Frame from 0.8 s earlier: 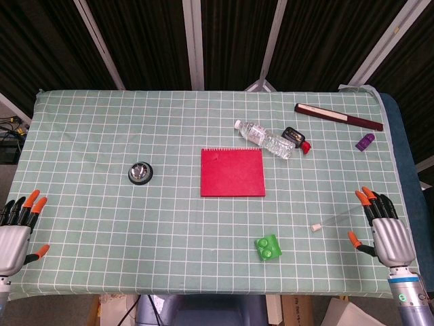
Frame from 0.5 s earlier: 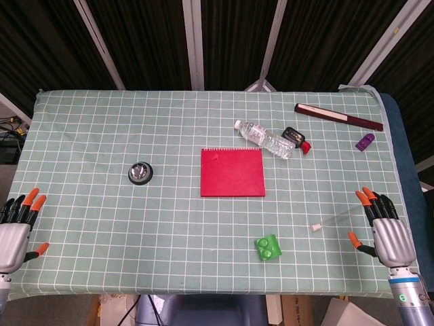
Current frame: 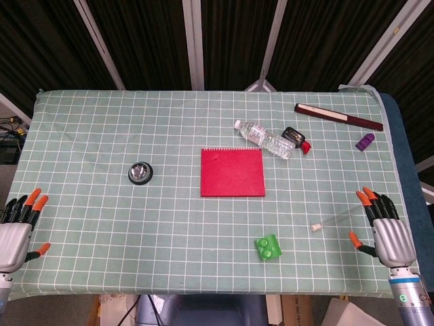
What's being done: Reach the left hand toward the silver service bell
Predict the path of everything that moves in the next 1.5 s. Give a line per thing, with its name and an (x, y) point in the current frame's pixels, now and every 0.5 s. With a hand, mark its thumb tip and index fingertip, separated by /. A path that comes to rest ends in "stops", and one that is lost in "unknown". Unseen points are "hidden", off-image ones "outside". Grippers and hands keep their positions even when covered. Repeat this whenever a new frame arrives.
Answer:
left robot hand: (50, 244)/(47, 196) (66, 217)/(75, 183) (114, 194)/(126, 168) (131, 191)/(143, 167)

